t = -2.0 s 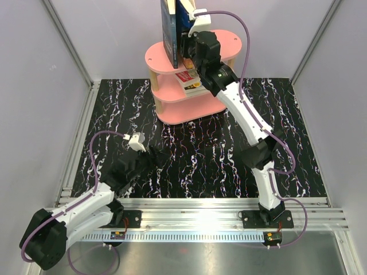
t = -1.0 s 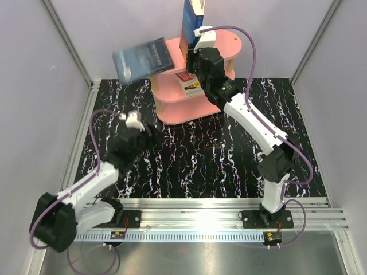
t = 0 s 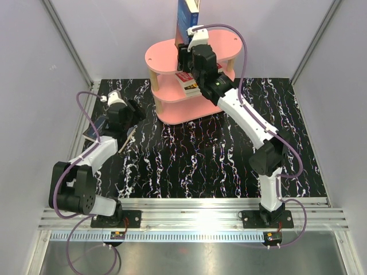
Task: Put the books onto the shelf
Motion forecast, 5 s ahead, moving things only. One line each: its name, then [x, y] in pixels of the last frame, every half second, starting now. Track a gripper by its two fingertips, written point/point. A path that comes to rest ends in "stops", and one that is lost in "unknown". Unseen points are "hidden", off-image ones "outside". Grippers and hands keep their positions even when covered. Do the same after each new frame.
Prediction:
dark blue Nineteen Eighty-Four book: [110, 133] [110, 133] [110, 133] [110, 133] [110, 133] [110, 133] [112, 134] [115, 136] [118, 137] [133, 145] [156, 161]
robot's left gripper: [131, 117]/[143, 110] [129, 120]/[141, 112] [128, 122]/[140, 115] [127, 122]/[139, 114] [109, 130]/[121, 119] [89, 131]/[97, 120] [90, 125]/[96, 114] [106, 117]/[114, 110] [103, 122]/[111, 115] [119, 127]/[126, 119] [149, 138]/[158, 133]
robot's right gripper: [178, 57]/[191, 55] [175, 58]/[189, 56] [172, 61]/[192, 57] [180, 65]/[202, 62] [172, 120]/[194, 114] [180, 158]/[200, 153] [186, 168]/[205, 163] [185, 168]/[204, 163] [188, 166]/[207, 162] [189, 166]/[208, 162] [185, 169]/[203, 166]

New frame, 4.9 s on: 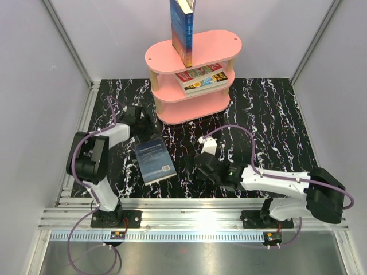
dark blue Nineteen Eighty-Four book: [155, 161] [157, 164] [158, 161] [160, 157] [163, 160] [166, 162] [165, 162] [167, 165] [174, 176] [183, 181] [189, 174]
robot's left gripper: [150, 137]/[158, 132] [125, 142]/[136, 135] [140, 159]/[150, 153] [154, 137]/[155, 137] [166, 146]/[171, 142] [164, 160]/[171, 157] [147, 150]/[156, 146] [151, 157]/[161, 153] [162, 173]/[171, 171] [169, 177]/[178, 175] [169, 180]/[178, 177]
robot's right gripper: [186, 170]/[205, 166] [167, 160]/[182, 160] [163, 155]/[176, 156] [166, 151]/[175, 155] [162, 164]/[169, 168] [188, 150]/[197, 156] [195, 163]/[207, 168] [191, 174]/[204, 178] [186, 165]/[197, 171] [185, 160]/[196, 166] [185, 162]/[193, 167]

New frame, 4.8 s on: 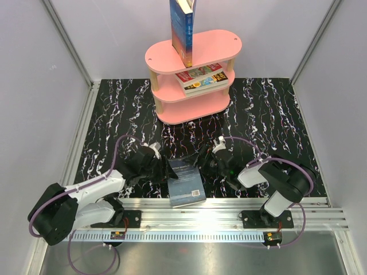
dark blue Nineteen Eighty-Four book: [186, 182] [195, 156] [205, 130] [216, 82] [224, 32] [208, 29] [204, 30] [201, 31] [200, 31] stops
blue and orange paperback book: [182, 31] [182, 31] [182, 31] [182, 31] [182, 31] [182, 31] [182, 31] [180, 31] [177, 31] [162, 35] hidden
robot's left gripper: [169, 180]/[178, 177] [172, 179]/[180, 177] [173, 172]/[183, 170] [168, 170]/[180, 168] [168, 171]/[179, 169] [168, 171]/[179, 170] [170, 170]/[181, 168] [171, 169]/[181, 167] [171, 168]/[181, 166] [153, 64]/[153, 64] [149, 39]/[149, 39]
robot's right gripper: [184, 161]/[194, 167] [189, 172]/[191, 173] [196, 155]/[198, 155] [222, 60]/[226, 59] [228, 11]/[232, 11] [209, 17]/[213, 16] [204, 20]/[207, 20] [197, 23]/[205, 22] [196, 27]/[208, 25] [199, 30]/[212, 28] [201, 37]/[211, 35]

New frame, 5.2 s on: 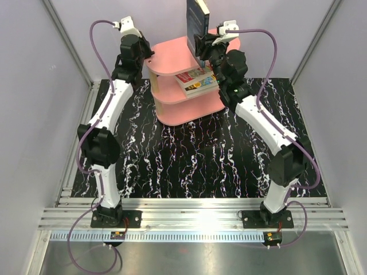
dark blue Nineteen Eighty-Four book: [197, 32] [192, 28] [185, 28] [177, 29] [176, 38] [183, 51] [183, 55] stops
robot's left gripper: [148, 43]/[148, 43] [136, 51]/[150, 46] [136, 53]/[151, 49] [129, 66]/[144, 61] [117, 90]/[128, 82] [123, 91]/[133, 83] [135, 78]/[144, 71] [140, 84]/[146, 75] [153, 75]/[156, 69] [159, 77]/[162, 71] [159, 79]/[164, 73]
robot's right gripper: [195, 35]/[204, 34] [181, 46]/[202, 42] [198, 42]/[201, 42] [191, 38]/[194, 37] [178, 48]/[183, 44] [190, 57]/[207, 46] [188, 84]/[206, 71] [191, 120]/[206, 110] [189, 123]/[204, 113] [192, 128]/[207, 118] [192, 129]/[207, 119]

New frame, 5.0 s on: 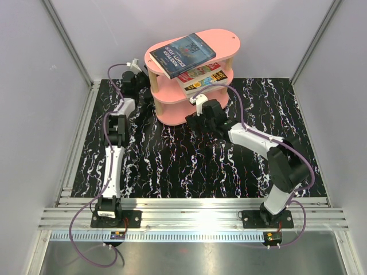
blue and orange paperback book: hidden hidden hidden [143, 82] [139, 86] [134, 112] [142, 131] [144, 145] [144, 139] [147, 139] [151, 143]
robot's left gripper: [160, 79]/[166, 74] [173, 78]/[175, 77] [166, 89]/[166, 89] [134, 72]/[134, 72] [129, 73]/[129, 73] [127, 92]/[127, 92] [137, 113]/[137, 113] [142, 129]/[142, 129] [141, 121]/[141, 121] [142, 115]/[142, 115] [149, 120]/[149, 120]
robot's right gripper: [192, 129]/[207, 120] [192, 129]/[207, 119] [193, 130]/[208, 121] [193, 126]/[209, 117] [187, 124]/[203, 116] [170, 126]/[185, 117] [166, 138]/[180, 132] [157, 145]/[168, 145] [156, 143]/[162, 146] stops

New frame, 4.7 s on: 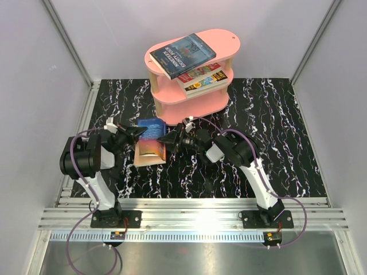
blue and orange paperback book: [151, 143] [150, 144] [150, 145] [160, 140] [164, 91] [192, 44] [190, 41] [193, 49] [194, 51] stops
robot's left gripper: [147, 127]/[147, 127] [148, 132]/[147, 124] [146, 133]/[144, 122] [135, 131]/[138, 125] [137, 142]/[139, 132] [136, 140]/[139, 131] [138, 143]/[140, 133] stops
robot's right gripper: [158, 140]/[161, 147] [157, 143]/[159, 148] [158, 146]/[159, 148] [170, 148]/[172, 148] [175, 98]/[177, 97] [194, 43]/[197, 46] [190, 49]/[192, 53] [188, 49]/[194, 61] [196, 52]/[205, 69] [190, 71]/[198, 85] [197, 65]/[205, 76]

